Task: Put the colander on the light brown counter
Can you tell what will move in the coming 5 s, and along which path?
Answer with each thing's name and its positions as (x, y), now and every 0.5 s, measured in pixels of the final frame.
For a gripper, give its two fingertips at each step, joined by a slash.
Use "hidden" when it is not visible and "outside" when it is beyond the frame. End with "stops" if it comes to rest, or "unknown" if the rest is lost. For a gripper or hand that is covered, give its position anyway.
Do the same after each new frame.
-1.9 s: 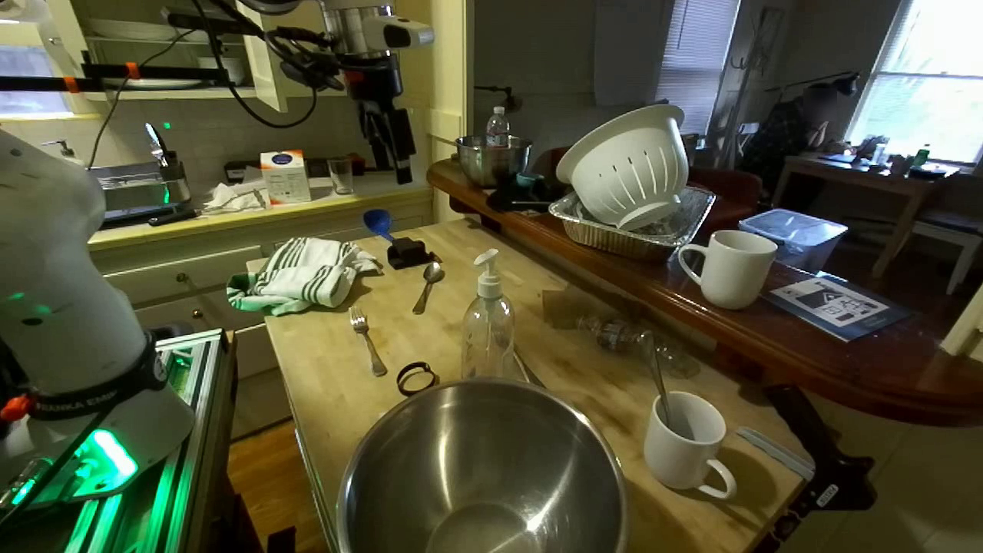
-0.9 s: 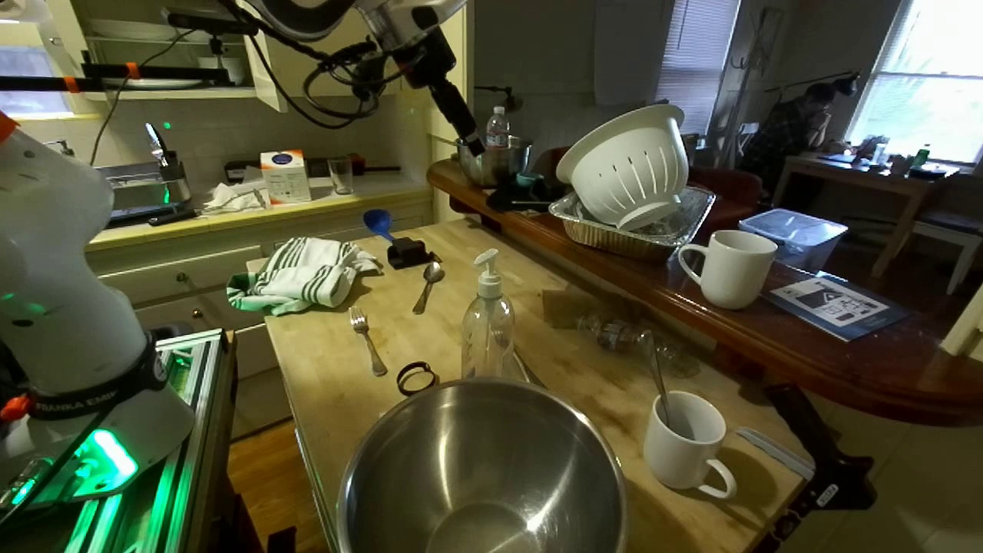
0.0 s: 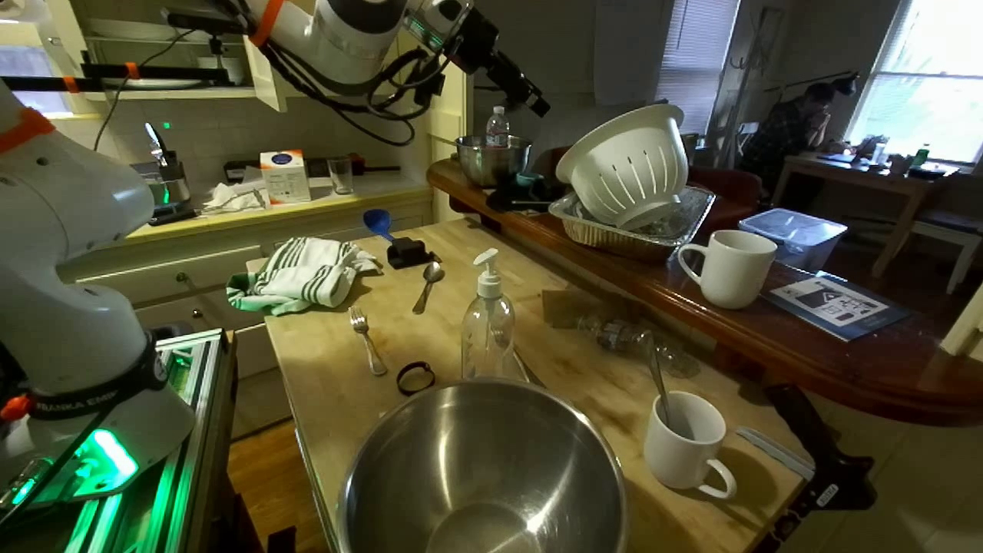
white plastic colander: (625, 167) (625, 167) (625, 167) (625, 167) (625, 167) (628, 155) (631, 142) (635, 115) (629, 48) (571, 68) (496, 158)
gripper: (546, 113)/(538, 101) (544, 98)/(538, 96) (565, 150)/(567, 145) (578, 142)/(580, 130) (578, 142)/(583, 127) (581, 164)/(590, 150) (595, 161)/(598, 156) (605, 101)/(606, 98) (596, 23)/(599, 19) (516, 18)/(521, 12) (416, 123)/(423, 118)

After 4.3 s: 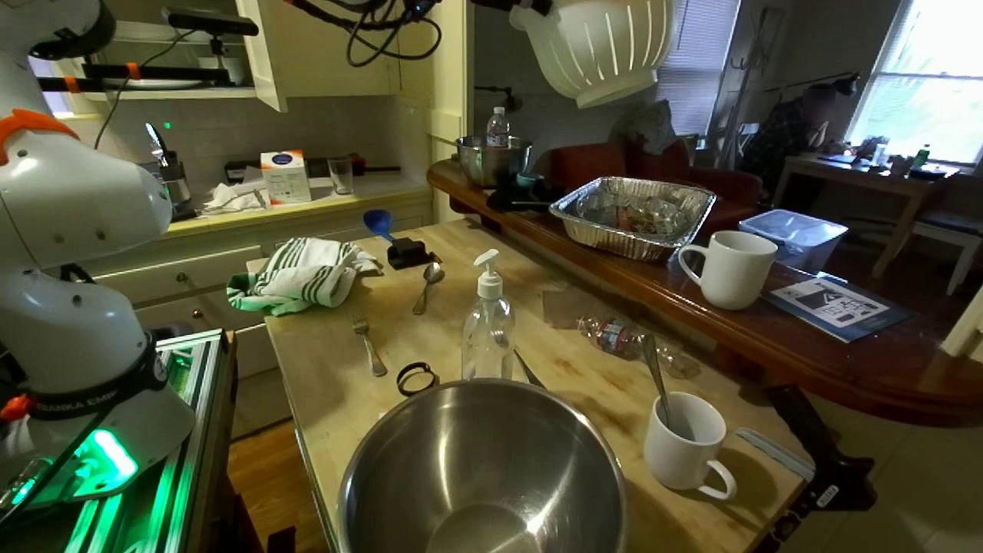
white plastic colander: (596, 38) (521, 128) (474, 200) (471, 226) (473, 232) (471, 234) (453, 202) (441, 207) (455, 226) stops
gripper: (551, 12)/(556, 6) (436, 86)/(442, 81) (411, 180)/(419, 175) (414, 197)/(421, 192) (415, 204)/(423, 199) (432, 217)/(438, 212) (425, 193)/(428, 188) (423, 192)/(424, 187) (437, 213)/(440, 209) stops

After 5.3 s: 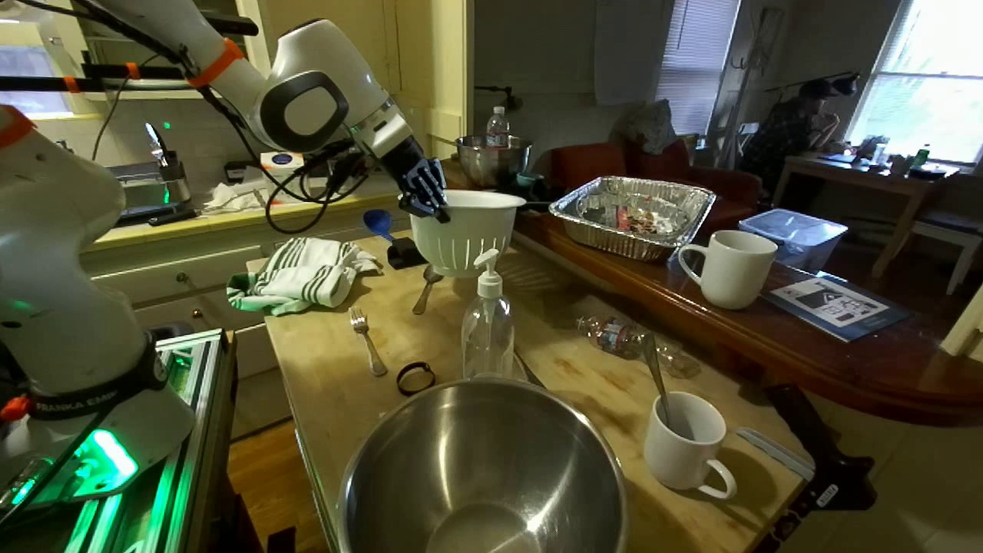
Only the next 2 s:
white plastic colander: (464, 232) (466, 234) (479, 239) (477, 250) (475, 261)
gripper: (446, 222)/(448, 217) (446, 224)/(448, 219) (457, 232)/(460, 227) (455, 242)/(458, 237) (449, 251)/(463, 228)

